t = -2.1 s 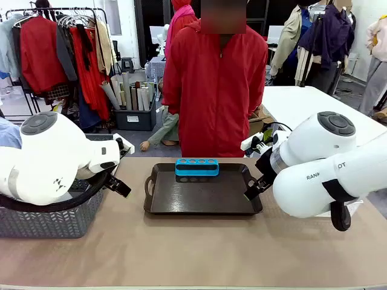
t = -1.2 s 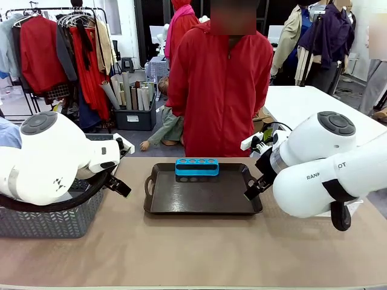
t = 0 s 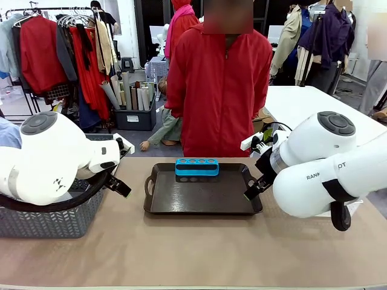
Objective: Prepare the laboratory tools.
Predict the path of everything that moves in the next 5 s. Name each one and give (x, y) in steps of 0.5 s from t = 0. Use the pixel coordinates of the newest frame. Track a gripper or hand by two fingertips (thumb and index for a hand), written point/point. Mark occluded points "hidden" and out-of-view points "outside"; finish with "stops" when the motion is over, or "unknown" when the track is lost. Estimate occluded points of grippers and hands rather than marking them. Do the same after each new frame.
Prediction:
robot's left gripper: (127, 196)/(108, 184) (130, 197)/(112, 184) (136, 190)/(120, 174) (135, 180)/(121, 162) (135, 183)/(121, 166) (136, 184)/(122, 166) (135, 179)/(126, 164) (111, 146)/(108, 131) (86, 115)/(82, 100) (74, 94)/(68, 80) (68, 78)/(61, 66)
robot's right gripper: (260, 179)/(241, 192) (258, 180)/(239, 194) (250, 183)/(232, 196) (255, 164)/(237, 176) (253, 168)/(235, 181) (253, 168)/(235, 181) (245, 162)/(229, 173) (264, 128)/(252, 134) (291, 100)/(284, 106) (311, 80)/(305, 84) (321, 69)/(317, 73)

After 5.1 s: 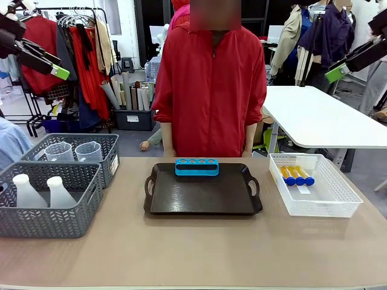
blue-capped test tube with yellow liquid: (305, 176) (305, 176) (305, 176) (305, 176) (305, 176) (312, 165) (264, 112) (224, 67) (210, 28) (208, 7) (210, 7)
hand on the right: outside outside outside (281, 144)/(290, 145) (301, 172)/(311, 177) (308, 163)/(320, 164) (263, 105)/(270, 101) (224, 59)/(225, 51) (213, 20)/(211, 15) outside outside
robot's left gripper: (66, 76)/(59, 63) (68, 78)/(64, 67) (67, 79)/(65, 67) (67, 79)/(64, 67) (67, 79)/(64, 67) (66, 80)/(64, 68) (54, 92)/(48, 78) (54, 97)/(43, 85) (53, 96)/(42, 83) (41, 116)/(20, 103) (47, 137)/(24, 130)
robot's right gripper: (323, 67)/(319, 71) (329, 57)/(326, 61) stops

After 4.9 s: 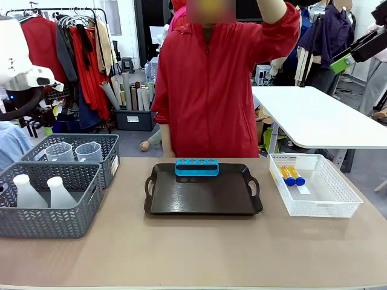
blue-capped test tube with yellow liquid: (209, 2) (214, 26) (213, 100) (212, 130) (212, 149) (212, 161) stops
blue-capped test tube with yellow liquid: (296, 176) (296, 176) (296, 176) (296, 176) (296, 176) (296, 176) (296, 176) (296, 176) (296, 176) (299, 175) (305, 172)
clear plastic measuring cup: (60, 159) (60, 159) (60, 159) (60, 159) (60, 159) (60, 159) (60, 159) (61, 159) (62, 157) (61, 147) (57, 115)
hand on the right: outside (213, 12)/(212, 4) (213, 94)/(213, 88) (214, 124)/(210, 119) (215, 141)/(207, 138) (220, 150)/(210, 148) (232, 146)/(222, 144) (247, 148)/(243, 146) (291, 163)/(299, 166) (299, 177)/(308, 181) (306, 169)/(317, 175)
robot's left gripper: (47, 134)/(24, 126) (49, 141)/(26, 136) (50, 142)/(27, 137) (58, 151)/(37, 148) (58, 154)/(38, 151) (59, 160)/(39, 156) (61, 164)/(42, 161) (59, 166)/(45, 163) (53, 164)/(49, 164) (52, 157)/(49, 156) (46, 123)/(42, 122)

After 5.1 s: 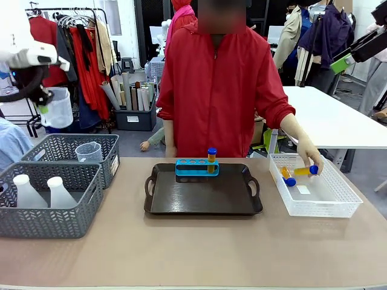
blue-capped test tube with yellow liquid: (306, 171) (306, 157) (273, 127) (217, 86) (207, 42) hidden hidden hidden hidden (206, 71) (203, 129)
clear plastic measuring cup: (56, 108) (70, 72) (76, 56) (77, 53) (91, 63) (130, 84) (168, 105) (196, 126) (204, 141) (205, 145) (205, 153)
hand on the right: (308, 168)/(319, 173) (304, 155)/(317, 159) (270, 124)/(281, 123) (217, 81)/(221, 72) (209, 33)/(212, 27) outside outside outside outside (203, 64)/(203, 56) (204, 121)/(201, 117)
robot's left gripper: (45, 113)/(41, 112) (56, 72)/(53, 70) (58, 54)/(55, 52) (60, 57)/(57, 54) (74, 64)/(72, 62) (121, 83)/(120, 81) (158, 103)/(157, 101) (182, 126)/(182, 124) (189, 142)/(188, 140) (189, 144)/(189, 142) (192, 155)/(191, 153)

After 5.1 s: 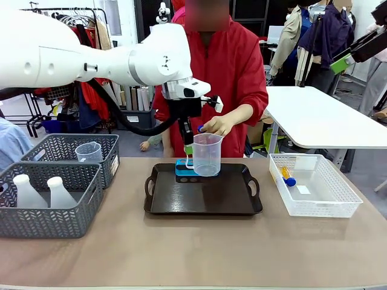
blue-capped test tube with yellow liquid: (202, 141) (202, 151) (201, 159) stops
blue-capped test tube with orange liquid: (288, 176) (288, 176) (288, 176) (288, 176) (288, 176) (288, 176) (290, 176) (291, 153) (255, 97) (224, 51) (217, 20)
clear plastic measuring cup: (206, 155) (201, 154) (204, 157) (216, 165) (225, 171) (226, 175) stops
hand on the right: (204, 132)/(201, 129) (205, 143)/(199, 138) (217, 147)/(210, 142) (241, 143)/(240, 141) (258, 149)/(266, 151) (277, 167)/(285, 170) (289, 176)/(299, 181) (288, 149)/(299, 150) (256, 90)/(261, 84) (225, 42)/(230, 35) outside
robot's left gripper: (190, 154)/(189, 152) (182, 152)/(181, 150) (185, 155)/(184, 153) (204, 163)/(204, 161) (212, 174)/(212, 172) (213, 177)/(213, 175) (213, 179)/(212, 173) (214, 178)/(212, 165) (212, 174)/(210, 160) (212, 175)/(210, 161) (208, 164)/(204, 150)

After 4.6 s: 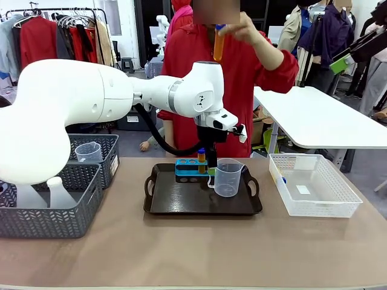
blue-capped test tube with orange liquid: (219, 42) (217, 14) hidden hidden hidden hidden (191, 140) (192, 151) (192, 161) stops
hand on the right: (219, 33)/(224, 27) outside outside outside outside outside (193, 132)/(187, 129) (194, 141)/(187, 139) (200, 145)/(191, 143) (220, 135)/(211, 132) (243, 138)/(244, 137)
robot's left gripper: (212, 175)/(210, 161) (204, 158)/(200, 145) (177, 135)/(172, 121) (134, 112)/(126, 99) (120, 108)/(111, 95) (123, 110)/(113, 96) (84, 107)/(67, 99) (43, 125)/(19, 123) (33, 152)/(7, 151) (30, 165)/(3, 165) (30, 164)/(3, 163)

